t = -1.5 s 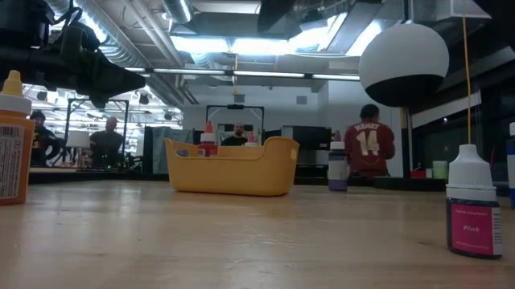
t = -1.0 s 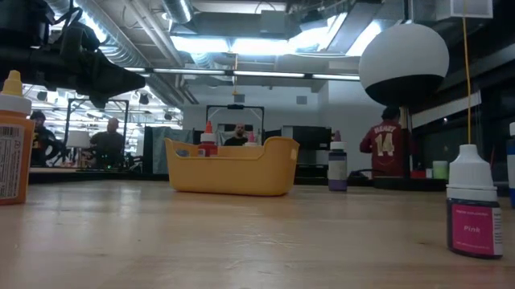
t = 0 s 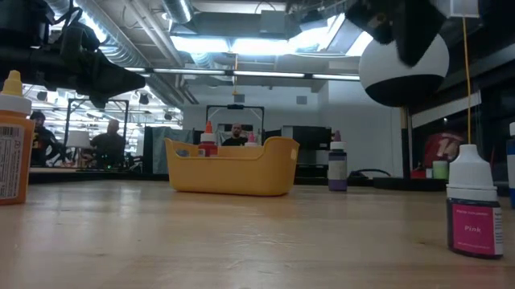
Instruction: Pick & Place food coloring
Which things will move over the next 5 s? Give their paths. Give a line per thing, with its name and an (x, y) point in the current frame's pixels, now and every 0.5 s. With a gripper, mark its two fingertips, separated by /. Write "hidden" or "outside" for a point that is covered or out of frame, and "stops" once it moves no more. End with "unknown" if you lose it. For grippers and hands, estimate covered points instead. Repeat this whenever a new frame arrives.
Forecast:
small pink food coloring bottle with white cap: (473, 205) (474, 205) (474, 205) (479, 198) (488, 181) (413, 152) (338, 124) (263, 96) (258, 93) (257, 92) (259, 97)
robot's right gripper: (490, 15)/(410, 60) outside/(432, 146) (493, 174)/(414, 177) (497, 206)/(438, 203) (491, 182)/(457, 185) (275, 26)/(271, 35) (256, 79)/(256, 82) (259, 93)/(260, 95) (257, 92)/(257, 94) (249, 87)/(250, 90) (257, 91)/(257, 93)

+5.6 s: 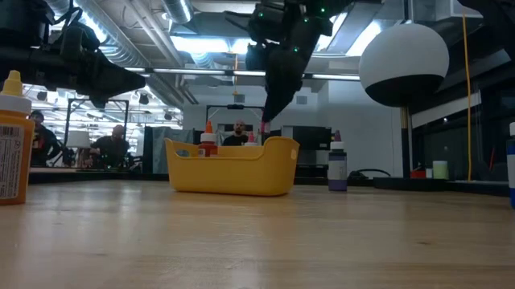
small pink food coloring bottle with white cap: (266, 123) (259, 136) hidden hidden hidden hidden hidden hidden hidden hidden hidden
robot's left gripper: (146, 85)/(145, 82) (146, 85)/(145, 82) (146, 85)/(145, 82) (146, 85)/(145, 82) (146, 85)/(145, 82) (146, 85)/(145, 82) (146, 85)/(145, 82) (146, 85)/(145, 82) (146, 86)/(146, 83) (147, 79)/(147, 77) (147, 73)/(147, 70)
robot's right gripper: (263, 120)/(263, 122) (256, 133)/(256, 134) (256, 160)/(256, 160) (255, 173)/(255, 174) (256, 175)/(256, 175) (256, 174)/(256, 175) (252, 131)/(252, 133) (265, 58)/(266, 63) (330, 16)/(327, 26) (401, 20)/(400, 22) (416, 49)/(415, 50)

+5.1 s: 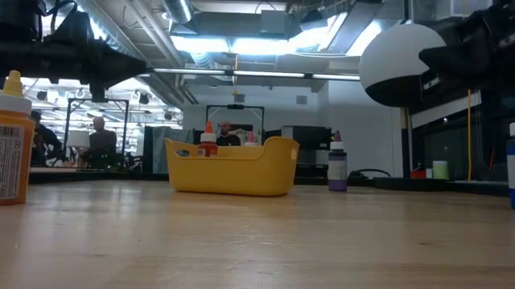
robot's left gripper: (147, 70)/(147, 67) (146, 72)/(147, 68) (146, 72)/(147, 67) (147, 67)/(146, 62) (138, 32)/(137, 27) outside outside outside outside outside (46, 62)/(12, 27)
robot's right gripper: (421, 54)/(420, 55) (432, 51)/(432, 51) (400, 68)/(400, 69) (402, 76)/(402, 76) (407, 74)/(407, 74) (419, 65)/(419, 65) stops

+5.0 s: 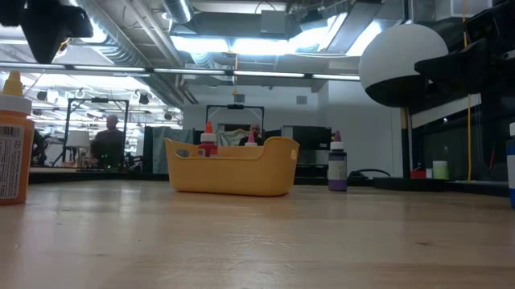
orange food coloring bottle with yellow tip: (11, 144) (11, 144) (11, 144) (12, 144) (14, 144) (35, 127) (89, 85) (205, 47) (250, 82) (247, 117) (238, 149)
robot's left gripper: (46, 62)/(12, 27) (34, 88)/outside (34, 116)/outside (15, 122)/outside (32, 114)/(4, 107) (31, 113)/(11, 108) (66, 81)/(57, 74) (206, 23)/(208, 13) (252, 62)/(255, 57) (242, 108)/(243, 106) (238, 137)/(238, 136)

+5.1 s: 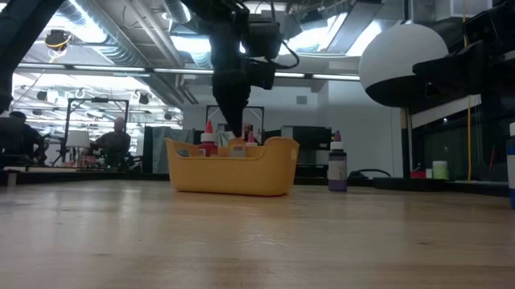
robot's left gripper: (238, 138)/(238, 137) (232, 139)/(231, 139) (232, 140)/(231, 139) (231, 135)/(230, 134) (248, 93)/(250, 90) (244, 119)/(247, 117) (252, 145)/(254, 144) (253, 147)/(254, 145) (247, 154)/(248, 152) stops

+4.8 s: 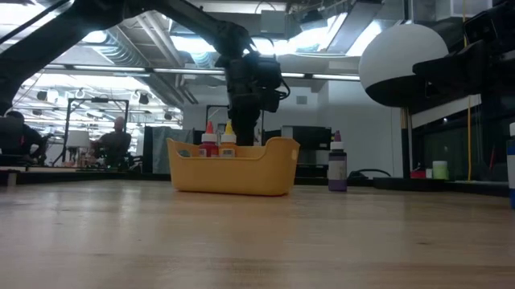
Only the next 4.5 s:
tall pink food coloring bottle with pink tip: hidden hidden hidden (254, 157) (261, 146) (264, 132) (263, 112) (262, 100) (258, 124) (255, 147)
robot's left gripper: (250, 153)/(251, 151) (250, 153)/(251, 151) (253, 153)/(254, 149) (254, 152)/(255, 150) (255, 151)/(256, 149) (277, 109)/(279, 106) (272, 82)/(273, 77) (261, 90)/(262, 86) (254, 128)/(254, 125) (255, 140)/(255, 139)

